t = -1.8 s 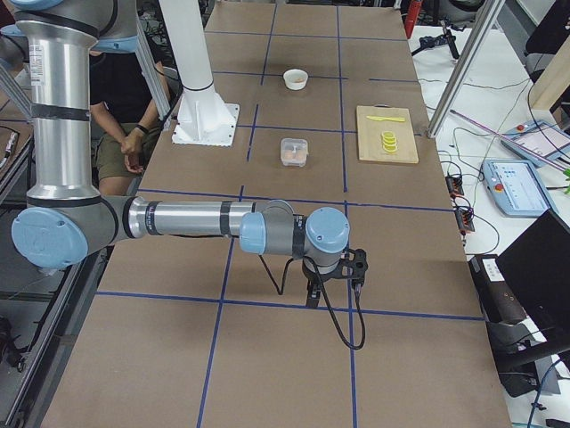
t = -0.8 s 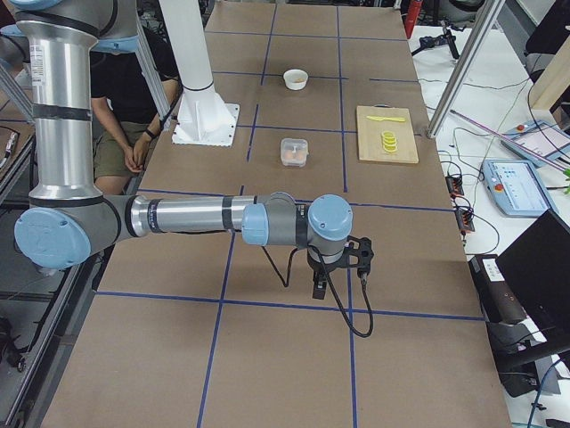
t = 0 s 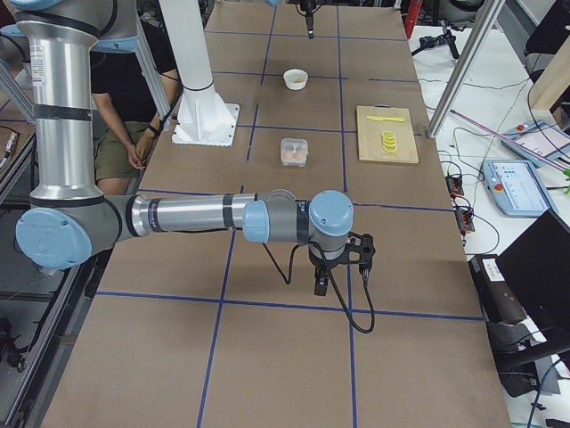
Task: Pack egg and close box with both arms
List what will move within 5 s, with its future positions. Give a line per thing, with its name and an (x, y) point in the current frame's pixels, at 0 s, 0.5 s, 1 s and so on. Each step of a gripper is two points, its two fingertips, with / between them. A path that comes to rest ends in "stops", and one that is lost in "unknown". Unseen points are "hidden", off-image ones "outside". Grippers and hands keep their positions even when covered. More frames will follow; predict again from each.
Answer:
robot's left gripper: (309, 36)/(310, 41) (301, 54)/(302, 60) (300, 65)/(301, 71) (297, 72)/(298, 79) (298, 78)/(299, 85) (298, 79)/(299, 85) (297, 80)/(298, 86) (297, 81)/(298, 87) (297, 82)/(298, 88) (298, 80)/(299, 85) (295, 73)/(295, 77)

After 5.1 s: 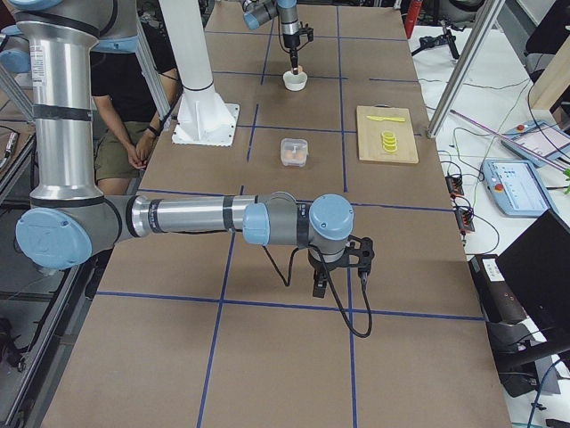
brown egg: (297, 70) (300, 95) (298, 119) (292, 140) (290, 147) hidden hidden hidden hidden (290, 147) hidden
robot's left gripper: (295, 73)/(295, 77) (304, 93)/(304, 96) (295, 126)/(294, 128) (290, 143)/(289, 145) (293, 141)/(291, 143) (302, 125)/(302, 128) (311, 90)/(311, 95) (327, 59)/(327, 66) (330, 49)/(329, 57) (333, 40)/(330, 48) (331, 34)/(327, 43)
robot's right gripper: (323, 258)/(319, 290) (323, 258)/(319, 290) (323, 258)/(319, 290) (322, 256)/(318, 288) (323, 255)/(318, 286) (326, 232)/(322, 262) (321, 192)/(317, 213) (303, 176)/(303, 177) (293, 152)/(293, 152) (294, 126)/(294, 126) (309, 109)/(308, 118)

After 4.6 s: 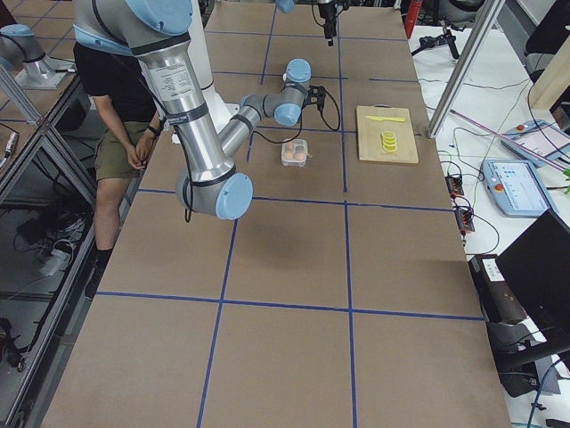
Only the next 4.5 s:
robot's left gripper: (333, 39)/(329, 47) (332, 28)/(327, 37) (339, 1)/(334, 11) outside outside outside outside outside/(320, 0) stops
robot's right gripper: (296, 118)/(296, 118) (319, 112)/(316, 124) (331, 147)/(332, 166) (326, 215)/(331, 241) (321, 259)/(321, 291) (320, 285)/(320, 319) stops

